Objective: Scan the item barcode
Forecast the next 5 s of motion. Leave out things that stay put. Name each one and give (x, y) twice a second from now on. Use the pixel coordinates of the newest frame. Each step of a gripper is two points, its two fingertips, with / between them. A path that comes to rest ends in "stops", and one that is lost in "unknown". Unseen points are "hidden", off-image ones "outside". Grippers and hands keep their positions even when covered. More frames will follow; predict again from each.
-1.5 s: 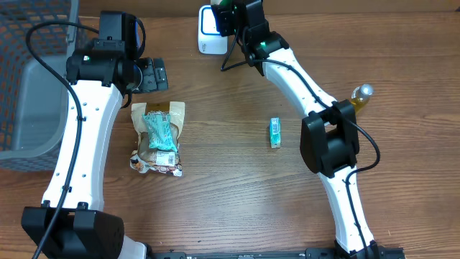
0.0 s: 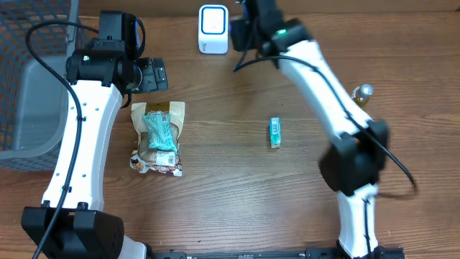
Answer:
small teal tissue pack: (275, 132) (275, 132) (275, 132) (275, 132) (275, 132) (275, 132) (275, 132) (265, 136) (252, 140) (245, 143) (245, 142)
robot's right gripper: (238, 36)/(258, 33) (295, 99)/(316, 100) (304, 117)/(324, 119) (302, 120)/(326, 123) (303, 102)/(331, 105) (276, 91)/(298, 95) (265, 124)/(288, 127) (252, 133)/(275, 134) (223, 137)/(247, 136) (225, 125)/(257, 126) (250, 129)/(261, 129)

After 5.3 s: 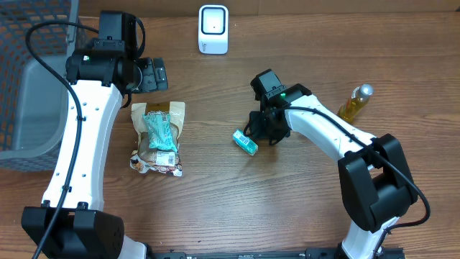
small teal tissue pack: (245, 142) (240, 146) (236, 151) (232, 155) (231, 155) (232, 154) (232, 154) (231, 154) (229, 155) (231, 154) (237, 144)
robot's right gripper: (255, 135)/(261, 135) (238, 150)/(244, 149) (242, 152)/(251, 150) (240, 155)/(250, 152) (240, 155)/(250, 151) (241, 156)/(246, 154) (242, 155)/(242, 155) (241, 155)/(241, 155) (239, 156)/(239, 156) (245, 162)/(245, 162) (247, 142)/(247, 142)

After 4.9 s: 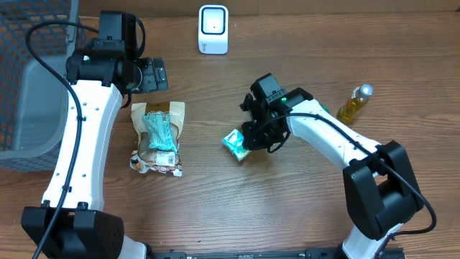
small teal tissue pack: (236, 145) (241, 139) (245, 134) (246, 133) (245, 128) (240, 102) (230, 25) (223, 10) (218, 13) (213, 16) (212, 16)
robot's right gripper: (246, 146)/(246, 146) (253, 136)/(253, 136) (253, 136)/(253, 136) (254, 137)/(254, 137) (254, 137)/(254, 137) (253, 122)/(253, 122) (241, 21)/(241, 21) (227, 8)/(227, 8) (226, 14)/(226, 14) (226, 25)/(226, 25) (225, 12)/(226, 12)

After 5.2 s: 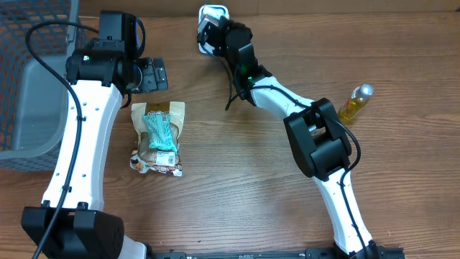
small teal tissue pack: (212, 16) (210, 30) (255, 77) (290, 127) stops
robot's right gripper: (223, 21)/(223, 20) (221, 38)/(221, 38) (282, 93)/(283, 93) (286, 109)/(322, 107) (328, 83)/(369, 90) (393, 80)/(433, 100) stops

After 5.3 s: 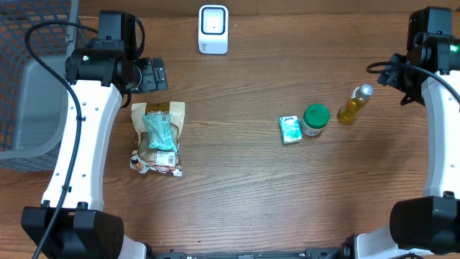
teal plastic packet: (160, 132) (160, 132) (160, 132) (160, 132) (160, 132) (162, 133) (162, 134) (172, 125) (197, 118) (211, 136) (216, 146)
robot's left gripper: (119, 86)/(158, 79) (119, 86)/(158, 79) (122, 89)/(161, 81) (137, 116)/(155, 112) (141, 145)/(162, 138) (147, 148)/(164, 142) (151, 149)/(164, 145) (156, 124)/(157, 124) (192, 131)/(193, 131) (198, 150)/(199, 150) (204, 156)/(205, 156)

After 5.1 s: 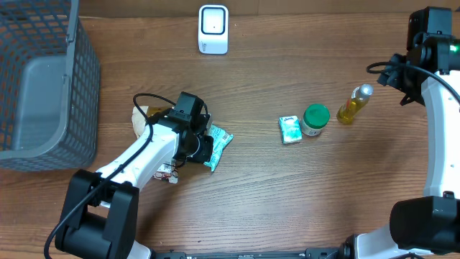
teal plastic packet: (217, 147) (224, 151) (223, 155) stops
robot's left gripper: (205, 157)/(206, 157) (210, 159)/(213, 160) (205, 143)/(221, 147) (216, 147)/(228, 152) (215, 154)/(227, 159) (215, 155)/(228, 160) (213, 141)/(231, 147) (209, 148)/(224, 154) (208, 151)/(220, 156) (210, 149)/(223, 153) (212, 149)/(225, 154)

